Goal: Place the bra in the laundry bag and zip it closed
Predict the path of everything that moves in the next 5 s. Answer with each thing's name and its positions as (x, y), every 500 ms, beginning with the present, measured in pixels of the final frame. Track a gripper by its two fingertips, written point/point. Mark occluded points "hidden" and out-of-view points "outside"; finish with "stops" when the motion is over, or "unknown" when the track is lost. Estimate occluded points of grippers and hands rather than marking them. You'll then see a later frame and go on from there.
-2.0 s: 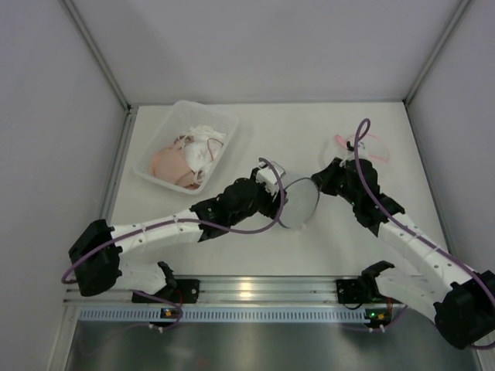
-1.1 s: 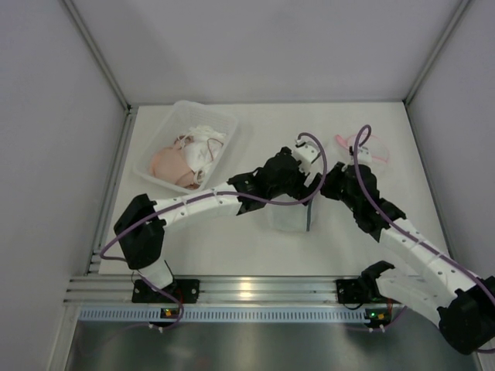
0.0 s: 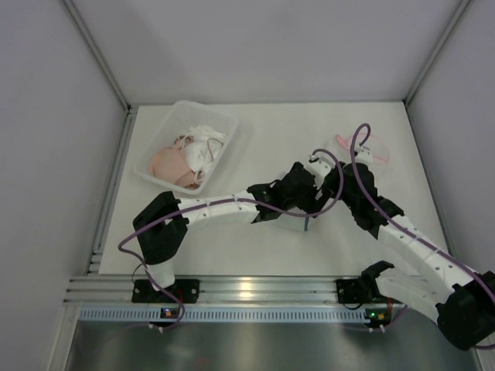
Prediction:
blue-trimmed mesh laundry bag: (297, 202) (292, 186) (288, 188) (290, 196) (295, 202) (300, 203) (296, 201) (284, 194) (270, 177) (259, 148) (256, 141)
robot's left gripper: (304, 185)/(324, 201) (305, 193)/(305, 194) (287, 194)/(287, 194) (287, 201)/(296, 210) (297, 176)/(316, 194) (305, 183)/(321, 201) (305, 197)/(305, 198) (277, 194)/(278, 194) (264, 149)/(265, 150) (255, 128)/(256, 128) (252, 120)/(252, 119)
robot's right gripper: (321, 179)/(321, 179) (320, 178)/(320, 178) (318, 179)/(318, 179) (319, 185)/(319, 185) (321, 184)/(321, 184) (323, 185)/(323, 185) (323, 185)/(323, 185) (312, 183)/(313, 183) (320, 151)/(342, 158) (294, 155)/(308, 165) (274, 142)/(283, 154)

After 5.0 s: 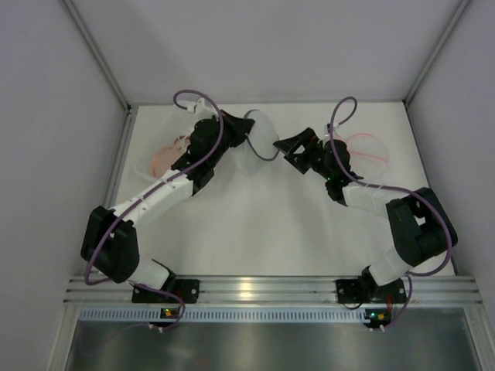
blue-trimmed mesh laundry bag: (256, 141) (253, 136) (266, 134) (295, 120) (309, 112) (312, 112) stops
pink-trimmed mesh laundry bag: (356, 158) (356, 158) (356, 158) (356, 158) (356, 158) (356, 158) (356, 158) (356, 158) (348, 160) (335, 162) (310, 182)
robot's left gripper: (252, 120)/(252, 120) (246, 115)/(246, 114) (248, 116)/(249, 116) (280, 107)/(280, 107) (295, 104)/(296, 103) (287, 113)/(304, 108) (228, 66)/(256, 64) (174, 154)/(200, 147) (174, 156)/(199, 147) (177, 156)/(202, 148) (207, 151)/(231, 151)
robot's right gripper: (275, 143)/(284, 155) (274, 137)/(274, 137) (285, 126)/(285, 126) (314, 106)/(314, 106) (326, 97)/(326, 97) (323, 86)/(343, 92) (358, 84)/(385, 89) (359, 157)/(382, 172) (375, 153)/(391, 172) (375, 161)/(375, 161) (317, 179)/(317, 179)

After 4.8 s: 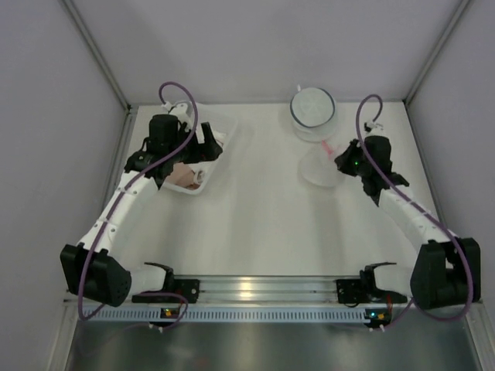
pink-trimmed mesh laundry bag: (326, 163) (277, 221) (271, 236) (270, 236) (270, 236) (271, 238) (268, 232) (253, 213) (247, 204) (228, 176) (231, 176)
robot's left gripper: (197, 152)/(221, 150) (234, 159)/(257, 165) (248, 176)/(269, 185) (219, 209)/(242, 208) (218, 230)/(237, 225) (228, 228)/(240, 225) (233, 225)/(233, 225) (227, 189)/(227, 189) (218, 181)/(218, 181) (192, 150)/(192, 150) (174, 161)/(174, 161)
robot's right gripper: (338, 160)/(338, 160) (299, 217)/(303, 216) (306, 195)/(330, 195) (303, 196)/(326, 196) (289, 201)/(310, 199) (277, 208)/(299, 205) (276, 210)/(299, 207) (261, 216)/(282, 212) (256, 200)/(261, 199) (265, 173)/(265, 173) (285, 182)/(285, 182)

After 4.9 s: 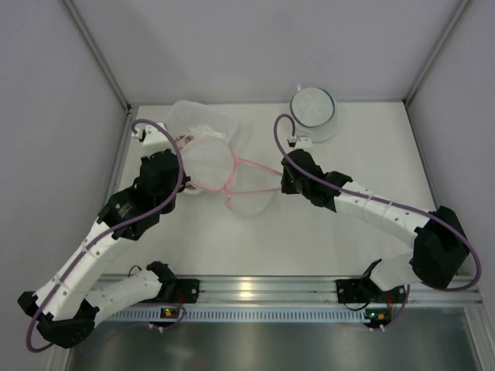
pink-trimmed mesh laundry bag: (231, 175) (231, 181) (230, 195) (230, 203) (239, 210) (247, 214) (251, 216) stops
robot's left gripper: (175, 160)/(175, 160) (168, 174)/(168, 174) (170, 190)/(170, 190) (173, 205)/(173, 205) (185, 216)/(185, 216) (166, 204)/(191, 191) (177, 186)/(204, 176) (160, 160)/(183, 146) (159, 160)/(176, 147) (168, 155)/(172, 152) (157, 155)/(177, 146)
robot's right gripper: (283, 181)/(283, 181) (293, 186)/(293, 186) (284, 191)/(284, 191) (281, 196)/(281, 196) (291, 196)/(291, 196) (293, 199)/(293, 199) (278, 186)/(302, 181) (266, 164)/(292, 157) (269, 154)/(294, 149) (268, 151)/(293, 146) (269, 150)/(293, 146)

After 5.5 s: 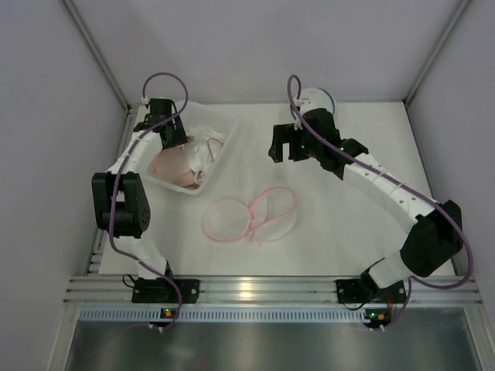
peach bra: (171, 165) (171, 166) (172, 157) (177, 139) (186, 133) (194, 139) (195, 133) (193, 130) (193, 133) (196, 130) (227, 136)
robot's left gripper: (160, 148)/(180, 142) (171, 152)/(173, 152) (165, 133)/(165, 133) (174, 99)/(174, 99) (167, 62)/(167, 62) (174, 101)/(174, 101) (167, 101)/(167, 101) (167, 93)/(167, 93) (173, 86)/(173, 86) (174, 92)/(174, 92) (172, 117)/(181, 113)
robot's right gripper: (270, 152)/(295, 147) (274, 152)/(298, 148) (267, 146)/(290, 142) (245, 128)/(263, 122) (238, 123)/(256, 119) (245, 126)/(265, 124) (234, 136)/(253, 129) (207, 124)/(226, 111) (189, 131)/(206, 116) (199, 104)/(199, 104) (227, 101)/(227, 101)

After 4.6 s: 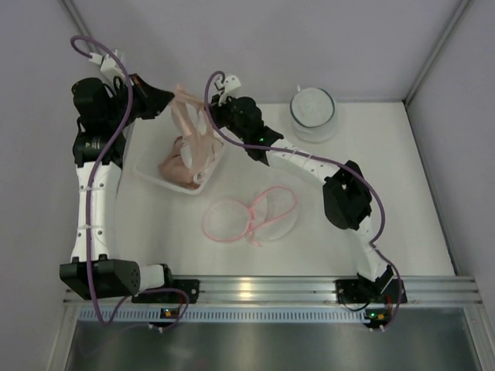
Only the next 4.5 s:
peach bra: (196, 131) (231, 137) (250, 155) (257, 155) (265, 155) (284, 166) (291, 173) (297, 159) (297, 146) (288, 153)
robot's left gripper: (172, 93)/(172, 93) (171, 121)/(186, 116) (216, 139)/(236, 142) (214, 156)/(234, 157) (231, 159)/(249, 159) (245, 169)/(262, 170) (254, 170)/(269, 171) (259, 165)/(273, 166) (262, 157)/(269, 164) (262, 157)/(267, 170)
robot's right gripper: (204, 105)/(204, 105) (230, 101)/(230, 101) (245, 112)/(245, 112) (258, 114)/(258, 114) (266, 119)/(266, 119) (280, 130)/(280, 130) (295, 132)/(295, 132) (302, 115)/(302, 115) (295, 107)/(295, 107) (278, 118)/(278, 118)

